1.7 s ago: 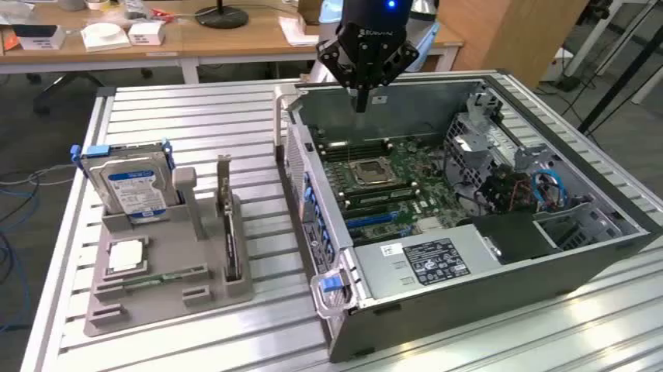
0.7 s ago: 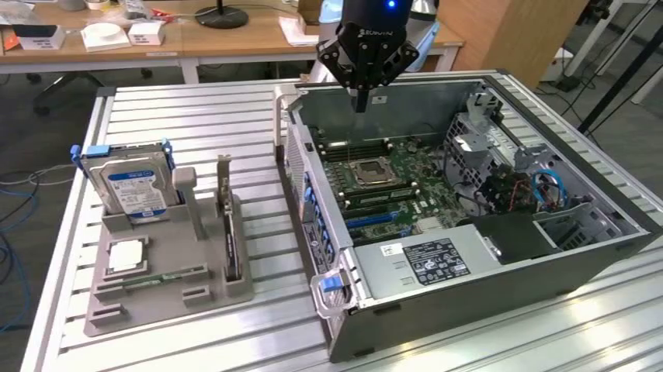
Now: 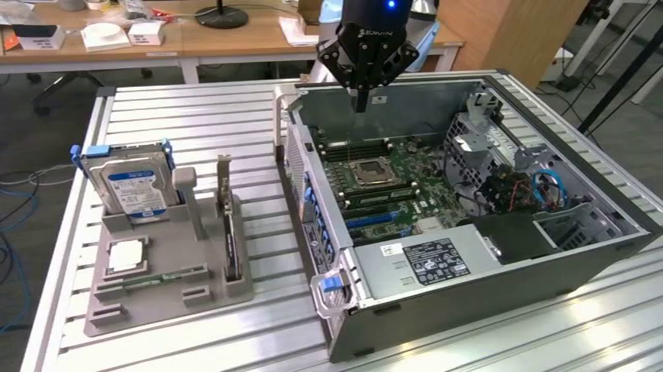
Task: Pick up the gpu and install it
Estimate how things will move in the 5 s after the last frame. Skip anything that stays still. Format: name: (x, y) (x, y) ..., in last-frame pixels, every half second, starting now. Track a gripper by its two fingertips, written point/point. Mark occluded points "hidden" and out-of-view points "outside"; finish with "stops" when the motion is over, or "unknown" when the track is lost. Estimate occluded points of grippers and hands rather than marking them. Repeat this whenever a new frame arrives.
gripper: (358, 110)/(357, 110) (358, 110)/(357, 110) (352, 110)/(352, 110) (341, 112)/(340, 112) (326, 113)/(326, 113) (312, 115)/(312, 115) (293, 117)/(292, 117) (283, 118)/(283, 118) (274, 120)/(273, 120) (265, 121)/(265, 121) (259, 122)/(259, 122)

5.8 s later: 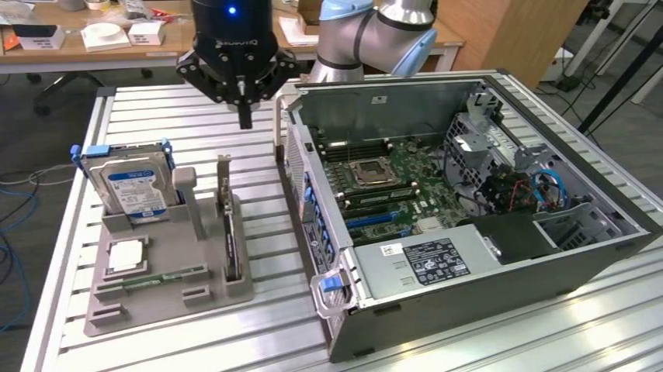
gripper: (246, 126)/(246, 126) (238, 129)/(238, 129) (230, 130)/(230, 131) (223, 132)/(222, 132) (216, 134)/(215, 134) (211, 136)/(210, 136) (211, 136)/(210, 136) (211, 136)/(210, 136) (211, 140)/(210, 140) stops

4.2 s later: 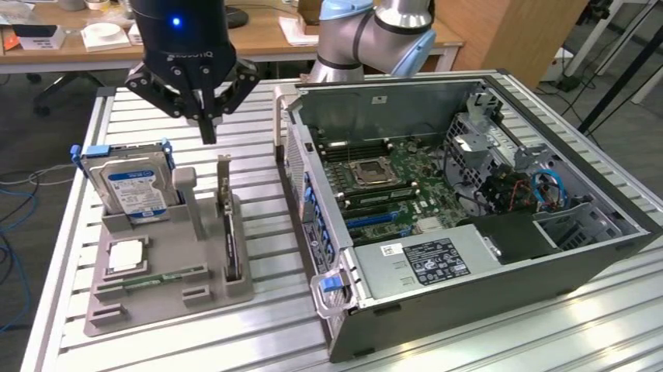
gripper: (210, 141)/(210, 141) (210, 142)/(209, 142) (209, 142)/(208, 142) (209, 142)/(208, 142) (209, 142)/(208, 142) (215, 142)/(201, 143) (223, 141)/(193, 143) (227, 140)/(188, 143) stops

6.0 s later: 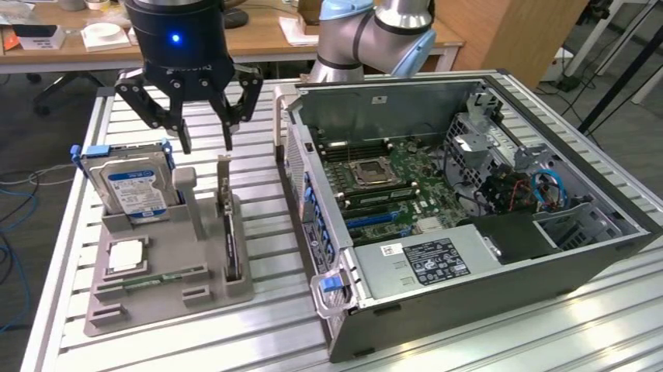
gripper: (228, 148)/(190, 151) (228, 150)/(191, 153) (228, 151)/(191, 155) (228, 153)/(191, 156) (228, 155)/(192, 159) (229, 157)/(192, 160) (229, 159)/(192, 162) (229, 161)/(193, 164) stops

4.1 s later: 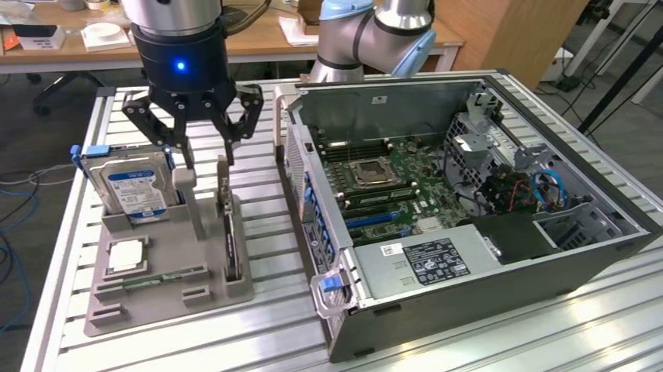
gripper: (229, 162)/(193, 166) (230, 164)/(193, 167) (230, 166)/(194, 169) (230, 169)/(194, 172) (231, 171)/(194, 175) (231, 173)/(195, 177) (231, 175)/(195, 178) (231, 176)/(195, 180) stops

